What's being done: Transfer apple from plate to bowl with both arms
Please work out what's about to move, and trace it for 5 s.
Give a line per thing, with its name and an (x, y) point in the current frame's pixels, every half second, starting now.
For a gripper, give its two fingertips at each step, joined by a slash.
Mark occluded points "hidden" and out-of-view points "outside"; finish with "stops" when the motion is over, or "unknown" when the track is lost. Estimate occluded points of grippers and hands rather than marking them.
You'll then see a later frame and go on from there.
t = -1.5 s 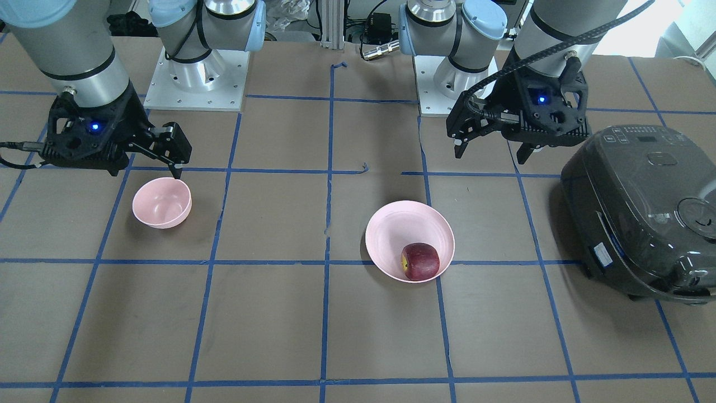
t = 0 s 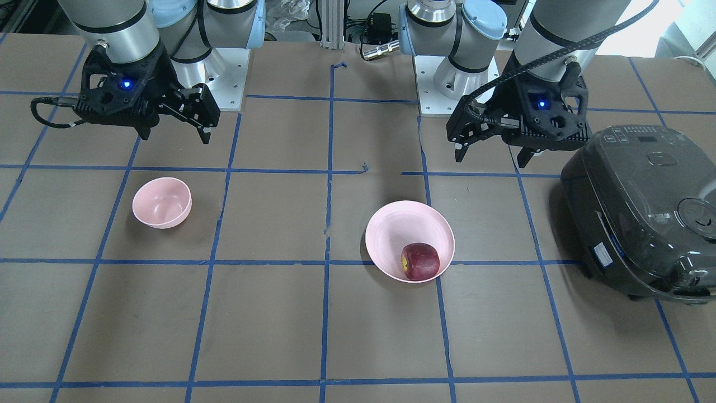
small pink bowl: (162, 203) (162, 203) (162, 203) (162, 203) (162, 203) (162, 203) (162, 203) (162, 203) (167, 204) (172, 207) (192, 210)
robot's left gripper: (517, 163)/(460, 159) (517, 163)/(460, 159) (521, 161)/(464, 157) (524, 159)/(466, 155) (520, 160)/(463, 156) (497, 178)/(442, 174) (456, 214)/(414, 212) (445, 227)/(403, 228) (447, 247)/(404, 250) (442, 264)/(402, 267) (437, 263)/(403, 266)
robot's right gripper: (205, 140)/(150, 136) (205, 141)/(151, 138) (205, 143)/(151, 139) (199, 149)/(145, 144) (129, 179)/(79, 166) (97, 209)/(54, 192) (142, 200)/(102, 191) (156, 202)/(117, 195) (155, 204)/(130, 201) (141, 203)/(139, 203) (171, 208)/(169, 207)

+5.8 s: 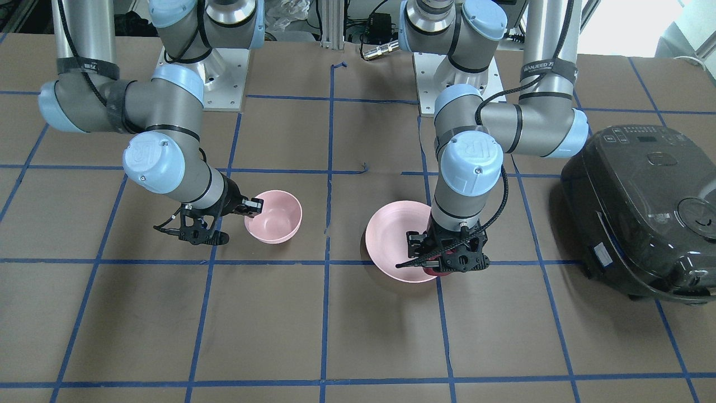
dark red apple: (437, 261) (412, 248) (387, 236) (361, 223) (317, 214) (273, 205) (269, 207) stops
robot's left gripper: (455, 259)/(422, 262) (453, 249)/(419, 250) (429, 238)/(394, 239) (380, 225)/(345, 226) (308, 203)/(274, 203) (292, 207)/(260, 208) (282, 210)/(251, 211) (284, 210)/(254, 212) (288, 205)/(247, 206) (331, 198)/(287, 200) (431, 187)/(381, 186)
robot's right gripper: (251, 212)/(250, 212) (249, 205)/(248, 205) (249, 207)/(230, 204) (198, 195)/(154, 184) (146, 194)/(99, 177) (136, 200)/(88, 183) (134, 199)/(86, 181) (133, 197)/(85, 180) (125, 196)/(76, 177) (135, 191)/(84, 174) (175, 172)/(121, 161)

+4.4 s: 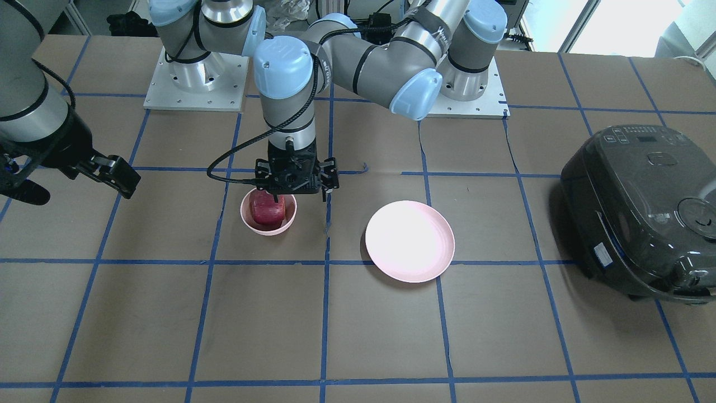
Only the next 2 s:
robot's left gripper: (321, 199)/(278, 200) (414, 190)/(365, 189) (505, 169)/(452, 169) (524, 153)/(467, 154) (521, 144)/(465, 144)
robot's right gripper: (130, 193)/(80, 175) (172, 176)/(118, 164) (205, 146)/(151, 139) (214, 128)/(159, 125) (202, 130)/(145, 124)

